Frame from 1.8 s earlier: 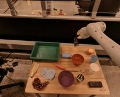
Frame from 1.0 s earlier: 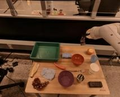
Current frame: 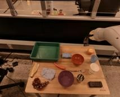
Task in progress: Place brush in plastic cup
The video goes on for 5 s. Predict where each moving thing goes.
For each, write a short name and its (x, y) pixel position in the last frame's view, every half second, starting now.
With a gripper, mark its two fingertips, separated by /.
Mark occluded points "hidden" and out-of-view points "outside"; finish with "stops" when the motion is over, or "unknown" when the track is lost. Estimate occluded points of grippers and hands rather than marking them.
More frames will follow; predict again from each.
black-handled brush: (87, 40) (92, 41) (97, 42) (100, 44) (100, 46) (98, 48) (98, 49) (98, 51) stops
robot's right gripper: (90, 34)/(90, 34) (93, 35)/(93, 34) (102, 36)/(102, 35) (105, 39)/(105, 38) (105, 40)/(105, 39) (103, 41)/(103, 40) (103, 42)/(103, 41) (103, 44)/(103, 43) (103, 44)/(103, 43) (104, 43)/(104, 42) (104, 43)/(104, 42)

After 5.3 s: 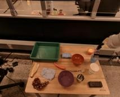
black-handled brush: (98, 51) (97, 51) (97, 51) (96, 52) (96, 52) (96, 52) (95, 52) (94, 52) (95, 52) (97, 51) (98, 51)
robot's right gripper: (103, 44)/(103, 43) (102, 44)/(103, 43) (102, 45)/(102, 44) (101, 45)/(101, 44) (101, 45)/(101, 45) (101, 46)/(101, 45) (100, 45)/(100, 45) (99, 45)/(99, 45) (100, 45)/(101, 44) (103, 44)/(103, 43) (104, 44)/(104, 43)

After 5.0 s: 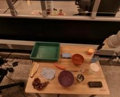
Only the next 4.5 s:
robot's right gripper: (104, 44)/(104, 43) (103, 44)/(103, 43) (103, 44)/(103, 44) (102, 45)/(102, 44) (102, 46)/(102, 45) (102, 46)/(102, 46) (103, 46)/(103, 46) (104, 46)/(104, 46) (104, 47)/(104, 46) (105, 47)/(105, 46)

